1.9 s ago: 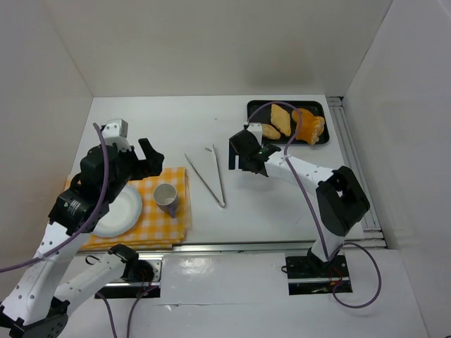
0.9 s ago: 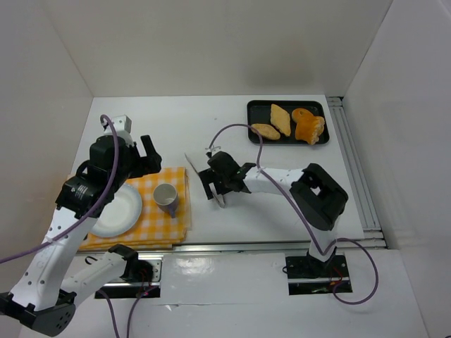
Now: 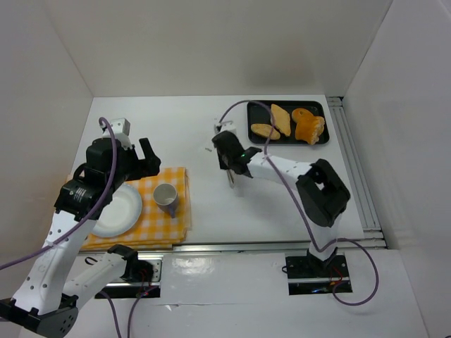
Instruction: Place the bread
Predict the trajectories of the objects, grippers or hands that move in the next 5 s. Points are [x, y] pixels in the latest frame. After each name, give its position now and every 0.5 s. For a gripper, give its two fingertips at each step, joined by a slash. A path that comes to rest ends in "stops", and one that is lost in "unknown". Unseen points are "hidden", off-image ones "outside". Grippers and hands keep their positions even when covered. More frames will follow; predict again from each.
metal tongs: [225, 158] [271, 136] [308, 121] [322, 124] [321, 128] [318, 132] [289, 131] [212, 165] [137, 198] [140, 194] [245, 126]
large orange bread chunk: [309, 129] [309, 129] [309, 129] [309, 129] [310, 127] [311, 124] [281, 118] [196, 155] [114, 192] [113, 201] [114, 201]
robot's left gripper: [133, 163]/[158, 160] [133, 161]/[159, 158] [135, 161]/[161, 157] [138, 160]/[163, 157] [138, 160]/[163, 157] [139, 160]/[163, 157] [130, 145]/[156, 141] [100, 127]/[127, 118] [91, 131]/[119, 120] [92, 131]/[119, 120] [101, 132]/[128, 122]
robot's right gripper: [224, 161]/[227, 160] [302, 119]/[306, 120] [310, 122]/[317, 125] [321, 124]/[331, 131] [318, 133]/[328, 141] [315, 139]/[317, 140] [284, 115]/[285, 115] [162, 167]/[165, 165] [140, 202]/[142, 199] [144, 200]/[153, 189] [243, 129]/[256, 128]

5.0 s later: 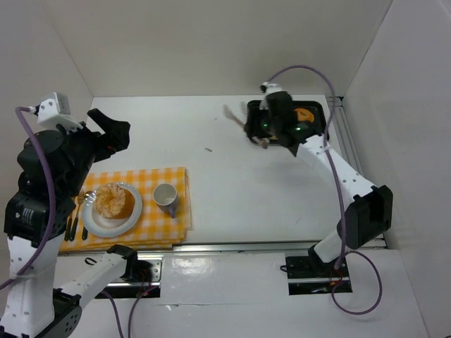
metal tongs: [246, 125] [287, 132] [291, 130] [232, 136] [172, 158] [141, 184] [139, 190] [138, 192] [138, 193] [137, 193] [137, 187]
flat angular bread slice: hidden [280, 118] [277, 118] [205, 124] [134, 151] [100, 185] [100, 193] stops
robot's left gripper: [101, 132]/[128, 122] [120, 134]/[146, 126] [122, 135]/[148, 128] [114, 133]/[141, 126] [98, 128]/[126, 119] [94, 130]/[123, 120] [93, 131]/[122, 121] stops
robot's right gripper: [244, 129]/[256, 128] [287, 133]/[298, 137] [291, 132]/[294, 133] [259, 114]/[262, 114] [169, 169]/[171, 167] [143, 188]/[146, 186] [143, 193]/[146, 191] [143, 196]/[147, 192] [141, 196]/[148, 189] [139, 197]/[148, 189] [139, 192]/[148, 182]

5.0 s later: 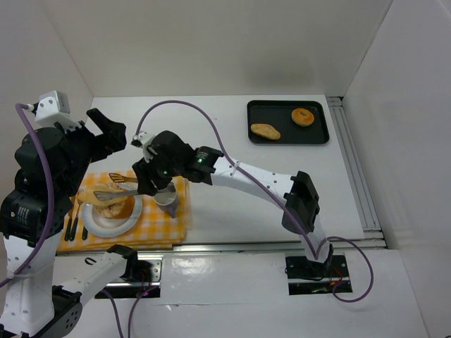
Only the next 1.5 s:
metal tongs: [137, 187] [171, 167] [215, 178] [246, 196]
robot's left gripper: [94, 133]/[123, 124] [95, 133]/[124, 124] [99, 132]/[128, 124] [110, 134]/[138, 127]
robot's right gripper: [139, 192]/[148, 182] [161, 179]/[172, 169] [217, 151]/[230, 148] [236, 151]/[258, 151]

